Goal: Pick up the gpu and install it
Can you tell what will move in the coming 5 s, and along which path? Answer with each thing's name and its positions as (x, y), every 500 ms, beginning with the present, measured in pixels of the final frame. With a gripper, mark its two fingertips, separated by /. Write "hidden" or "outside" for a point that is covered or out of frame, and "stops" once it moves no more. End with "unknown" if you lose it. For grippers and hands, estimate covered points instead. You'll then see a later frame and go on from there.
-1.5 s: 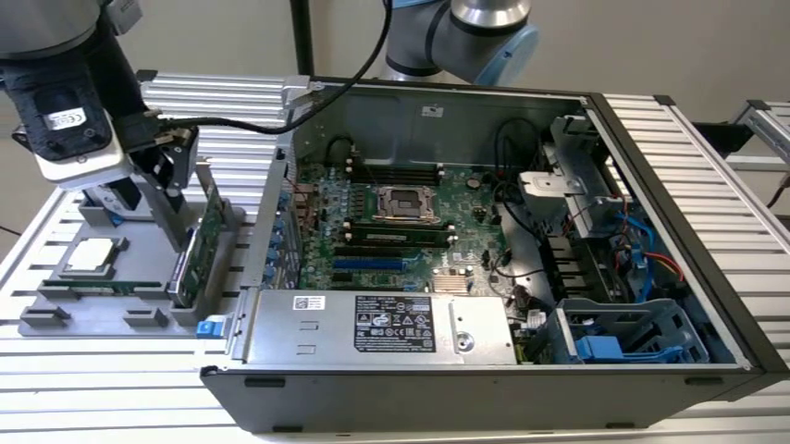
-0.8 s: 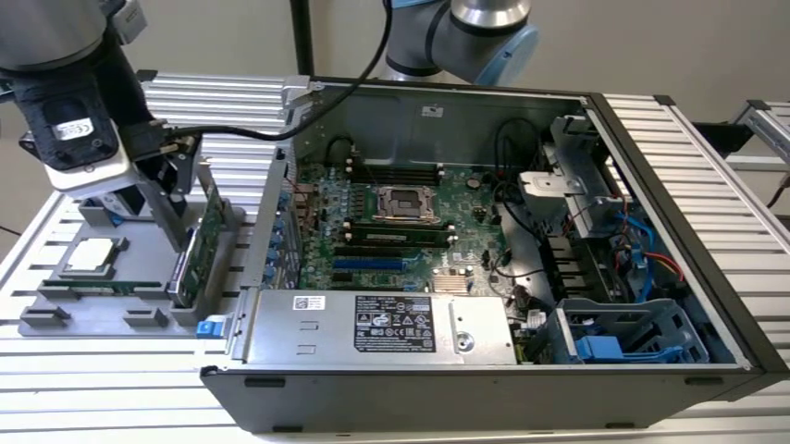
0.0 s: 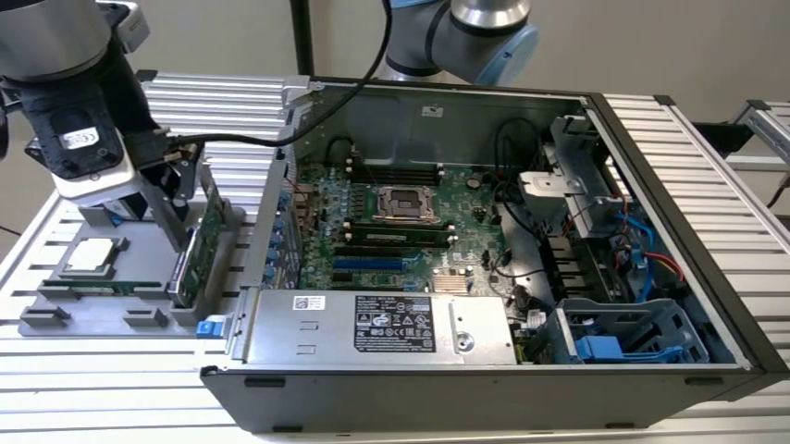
gripper: (199, 210)/(112, 205) (199, 210)/(112, 205) (199, 211)/(112, 205) (200, 213)/(114, 208) (202, 218)/(117, 213) (204, 222)/(120, 217) (205, 226)/(122, 221) (207, 229)/(124, 224) (208, 232)/(126, 228) (209, 236)/(128, 231) (211, 240)/(131, 236)

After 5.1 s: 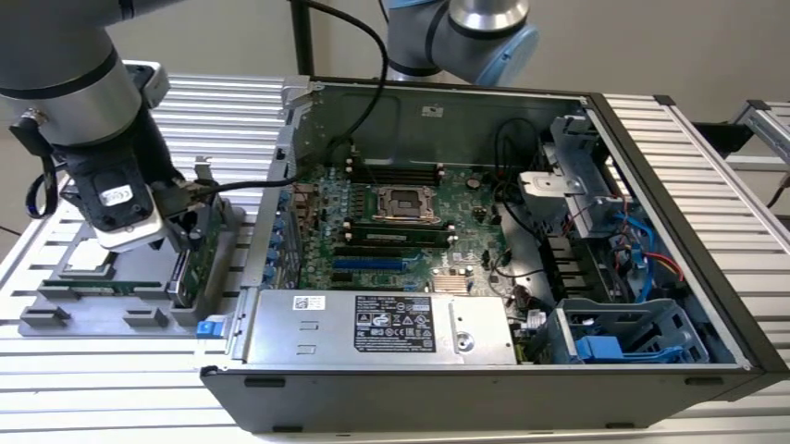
gripper: (212, 241)/(132, 237) (216, 244)/(137, 240) (220, 245)/(143, 241) (223, 245)/(148, 240) (225, 245)/(151, 240) (226, 246)/(153, 242) (226, 247)/(153, 243) (226, 247)/(153, 243) (226, 247)/(153, 243) (226, 247)/(153, 243) (193, 251)/(193, 251)

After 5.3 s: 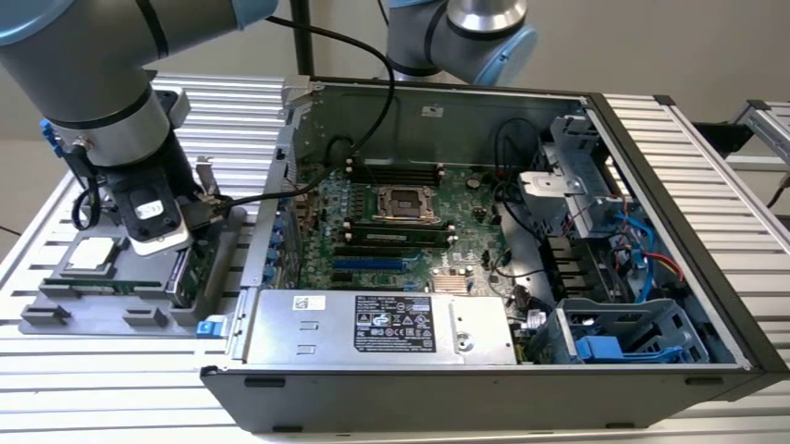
gripper: (193, 251)/(193, 251) (193, 251)/(193, 251) (192, 249)/(192, 249) (191, 248)/(191, 248) (191, 246)/(191, 246) (190, 246)/(190, 246) (189, 244)/(189, 244) (189, 242)/(189, 242) (188, 240)/(188, 240) stops

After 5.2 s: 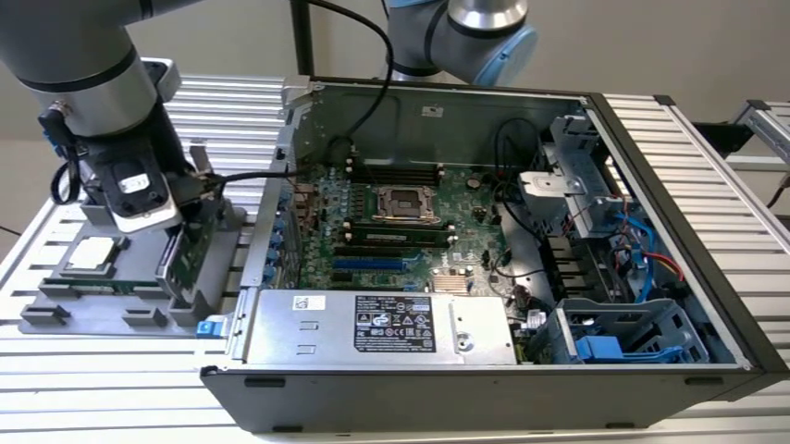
green graphics card: (190, 237) (189, 235) (187, 233) (186, 231) (184, 228) (183, 226) (180, 223) (179, 220) (177, 218) (176, 215) (174, 212)
gripper: (185, 235)/(185, 235) (184, 232)/(184, 232) (182, 229)/(182, 229) (181, 226)/(181, 226) (179, 222)/(179, 222) (178, 220)/(178, 220) (177, 218)/(177, 218) (175, 215)/(175, 215) (174, 212)/(174, 212) stops

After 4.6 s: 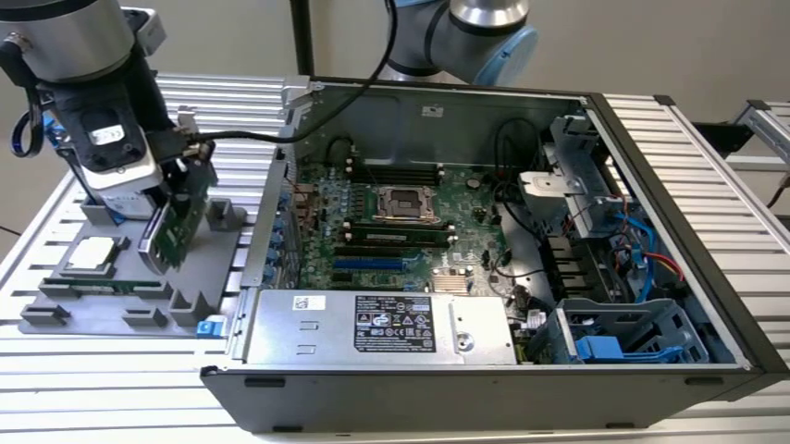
green graphics card: (175, 215) (174, 211) (172, 207) (170, 203) (169, 200) (167, 197) (166, 193) (164, 189) (162, 185) (160, 181) (158, 176)
gripper: (173, 209)/(173, 209) (171, 205)/(171, 205) (169, 202)/(169, 202) (167, 197)/(167, 197) (165, 193)/(165, 193) (163, 189)/(163, 189) (162, 187)/(162, 187) (161, 184)/(161, 184) (159, 179)/(159, 179) (156, 175)/(156, 175) (154, 170)/(154, 170)

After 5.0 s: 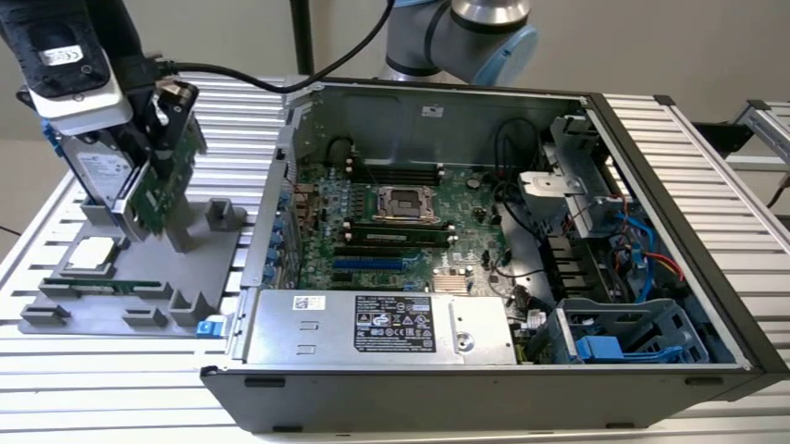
green graphics card: (158, 176) (156, 172) (154, 168) (153, 163) (151, 159) (148, 154) (146, 150) (144, 146) (142, 142) (140, 137) (137, 132)
gripper: (154, 170)/(154, 170) (152, 165)/(152, 165) (150, 161)/(150, 161) (148, 157)/(148, 157) (146, 153)/(146, 153) (144, 149)/(144, 149) (142, 144)/(142, 144) (140, 140)/(140, 140) (137, 134)/(137, 134) (134, 128)/(134, 128) (132, 122)/(132, 122)

